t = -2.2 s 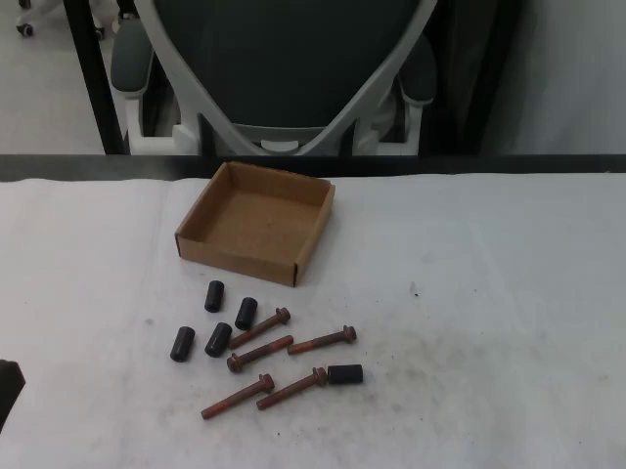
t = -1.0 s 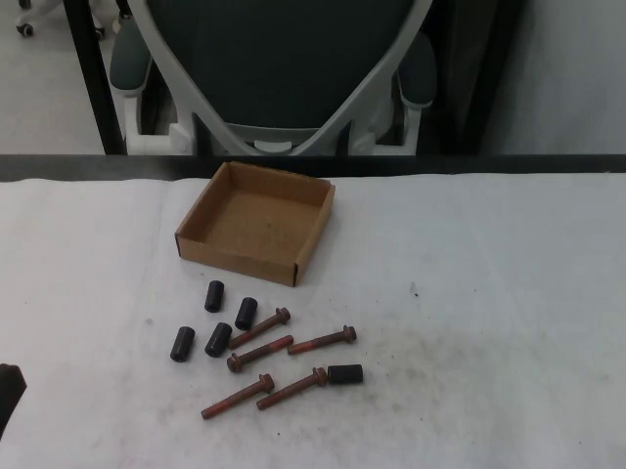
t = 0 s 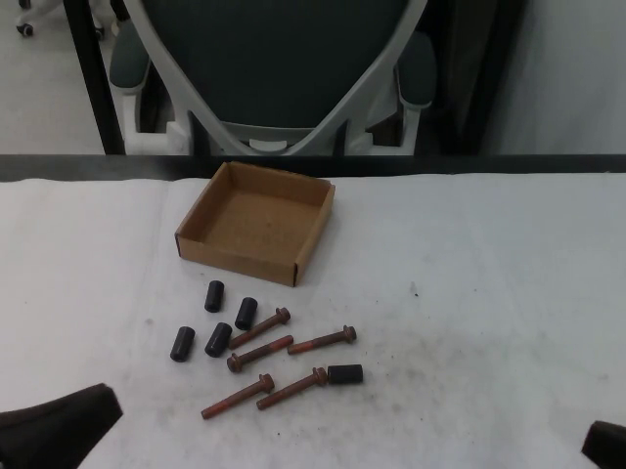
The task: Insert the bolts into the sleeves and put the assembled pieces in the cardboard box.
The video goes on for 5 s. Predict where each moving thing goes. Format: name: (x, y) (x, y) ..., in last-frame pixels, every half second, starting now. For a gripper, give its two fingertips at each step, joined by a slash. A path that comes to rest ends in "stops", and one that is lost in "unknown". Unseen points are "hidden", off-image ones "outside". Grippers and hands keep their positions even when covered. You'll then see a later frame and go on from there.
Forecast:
left gripper: (105, 387)/(117, 404) (187, 342)/(190, 362) (180, 334)/(196, 354) (173, 327)/(203, 346) (159, 323)/(199, 338) (158, 328)/(196, 340) (168, 336)/(198, 347) (155, 296)/(183, 306) (144, 264)/(172, 275) (141, 268)/(169, 280) (138, 271)/(166, 285)
right gripper: (585, 447)/(595, 426) (507, 467)/(511, 451) (468, 429)/(455, 396) (428, 391)/(400, 341) (417, 386)/(388, 330) (417, 384)/(388, 327) (419, 378)/(388, 322) (382, 379)/(359, 333) (349, 381)/(334, 343) (335, 389)/(325, 354) (321, 398)/(316, 366)

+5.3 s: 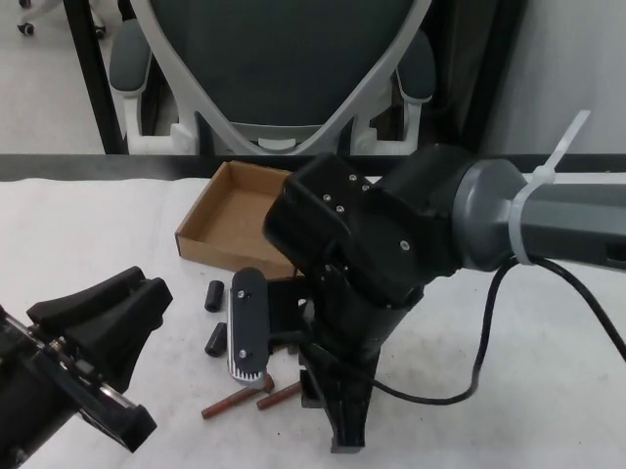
black cylindrical sleeve: (149, 304) (149, 303) (149, 303) (152, 305) (161, 312) (170, 320) (170, 320) (170, 320) (172, 322) (174, 326) (176, 336)
rusty flange bolt: (293, 388) (296, 389) (294, 390) (324, 342) hidden hidden hidden (450, 402) stops
black cylindrical sleeve: hidden hidden (352, 373) (365, 376) stops
rusty flange bolt: (239, 397) (239, 397) (239, 397) (233, 386) stops
left gripper: (136, 273)/(164, 288) (136, 272)/(164, 287) (136, 272)/(164, 287) (141, 274)/(169, 291) (151, 280)/(178, 298) (162, 285)/(188, 307) (162, 285)/(188, 307) (162, 285)/(188, 307) (165, 288)/(190, 309) (168, 292)/(193, 313) (174, 304)/(198, 332)
right gripper: (312, 403)/(310, 372) (313, 409)/(312, 373) (307, 399)/(305, 378) (330, 352)/(329, 333) (392, 379)/(382, 367) (460, 418)/(439, 413) (464, 400)/(438, 394) (468, 382)/(437, 375) (476, 388)/(432, 386) (480, 405)/(431, 401) (480, 401)/(434, 390)

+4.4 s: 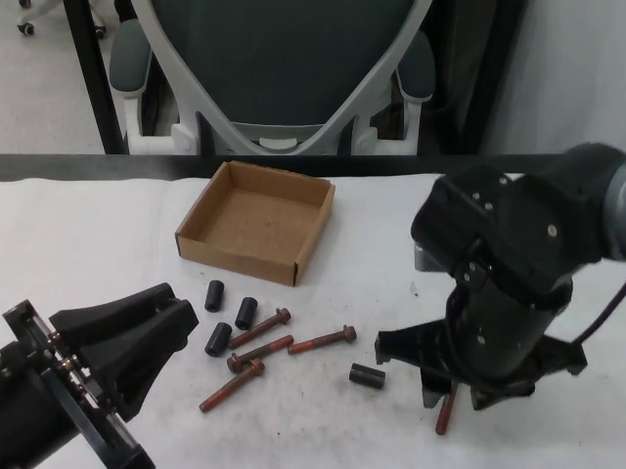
black cylindrical sleeve: (173, 323) (176, 334) (171, 344) (175, 351) (197, 380) (219, 415) (237, 442) (249, 441) (260, 432) (270, 431) (279, 441)
rusty flange bolt: (450, 402) (450, 402) (450, 402) (458, 404) (453, 391) (438, 371) (394, 380) (349, 376) (306, 368) (279, 365) (275, 372)
left gripper: (166, 289)/(192, 310) (173, 302)/(197, 328) (170, 315)/(194, 343) (175, 323)/(197, 353) (201, 353)/(219, 384) (226, 387)/(241, 420) (245, 414)/(259, 450) (256, 412)/(271, 448) (266, 403)/(282, 438) (275, 402)/(292, 437) (282, 413)/(300, 449)
right gripper: (480, 405)/(430, 404) (480, 402)/(433, 392) (473, 400)/(428, 387) (470, 400)/(443, 396) (458, 381)/(454, 365) (425, 368)/(446, 347) (375, 383)/(402, 356) (329, 380)/(357, 351) (286, 372)/(312, 342) (259, 371)/(284, 339) (254, 378)/(279, 346)

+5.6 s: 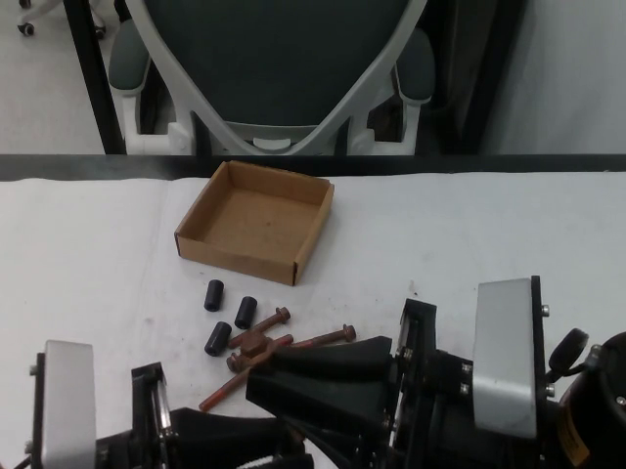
black cylindrical sleeve: (291, 452) hidden (312, 464) hidden (316, 449) (308, 441) (298, 431) (159, 339) (140, 347) (111, 364) (115, 368)
rusty flange bolt: (271, 381) (273, 371) (275, 365) (275, 365) (272, 370) (271, 374) (271, 378) (374, 401) (426, 422) hidden hidden
left gripper: (291, 426)/(309, 462) (315, 445)/(325, 467) (317, 437)/(327, 467) (352, 442)/(359, 467) (323, 425)/(339, 459) (306, 416)/(329, 449) (292, 409)/(320, 440) (156, 317)/(180, 335) (136, 321)/(160, 344) (107, 337)/(133, 362) (111, 341)/(137, 366)
right gripper: (249, 388)/(273, 354) (252, 374)/(273, 340) (252, 368)/(275, 334) (252, 368)/(275, 334) (250, 373)/(272, 338) (250, 377)/(270, 342) (250, 380)/(269, 346) (349, 392)/(364, 370) (404, 421)/(419, 398) (458, 453)/(467, 426) (453, 461)/(465, 441)

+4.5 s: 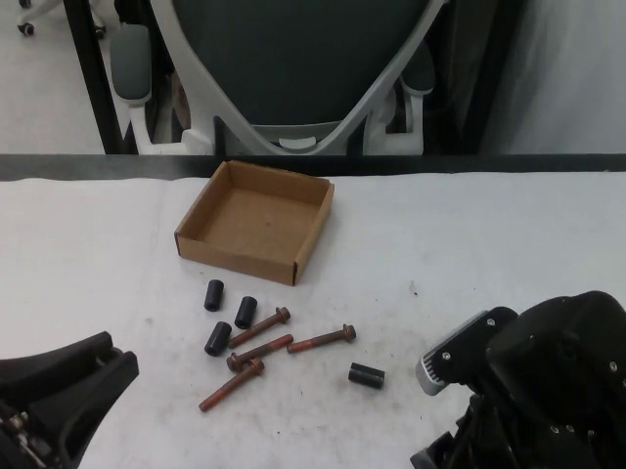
black cylindrical sleeve: (111, 364) (115, 368) (118, 371) (118, 371) (118, 371) (118, 371) (118, 371) (118, 371) (122, 375) hidden hidden
rusty flange bolt: hidden hidden (458, 467) (457, 467) (453, 463) (449, 459) hidden hidden (433, 426) (422, 428) (407, 431)
black cylindrical sleeve: (367, 376) (367, 376) (367, 376) (366, 375) (363, 370) (360, 365) stops
left gripper: (107, 337)/(133, 362) (111, 341)/(137, 366) (115, 345)/(141, 370) (115, 345)/(141, 370) (115, 345)/(141, 370) (115, 345)/(141, 370) (115, 345)/(141, 370) (115, 345)/(141, 370) (119, 348)/(145, 374) (159, 375)/(181, 400) (207, 409)/(226, 431)
right gripper: (458, 453)/(467, 426) (453, 461)/(465, 441) (449, 467)/(464, 455) (441, 467)/(452, 455) (435, 467)/(446, 448) (428, 467)/(441, 441) (428, 467)/(440, 442) (425, 462)/(438, 440) (411, 420)/(428, 402) (395, 417)/(413, 390) (378, 425)/(398, 387)

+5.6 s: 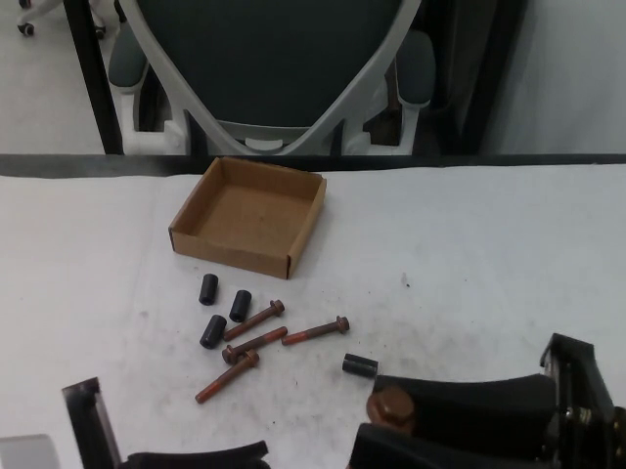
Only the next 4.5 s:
black cylindrical sleeve: hidden hidden hidden hidden hidden hidden (305, 429) (313, 401) (307, 378) (292, 355)
rusty flange bolt: (390, 435) (366, 443) (342, 451) (318, 459) (308, 454) (307, 431) (318, 391) (328, 371) (322, 367) (297, 350)
left gripper: (264, 449)/(280, 467) (273, 455)/(290, 467) (282, 462)/(301, 467) (291, 467)/(311, 467) (291, 467)/(312, 467) (298, 442)/(321, 460) (312, 391)/(337, 433) (319, 364)/(345, 402) (318, 337)/(339, 376) (302, 311)/(329, 346)
right gripper: (358, 435)/(379, 384) (336, 446)/(357, 396) (314, 458)/(334, 407) (291, 467)/(311, 419) (280, 462)/(302, 411) (281, 432)/(304, 382) (297, 384)/(322, 339) (310, 364)/(336, 322) (319, 367)/(351, 322) (346, 383)/(399, 320)

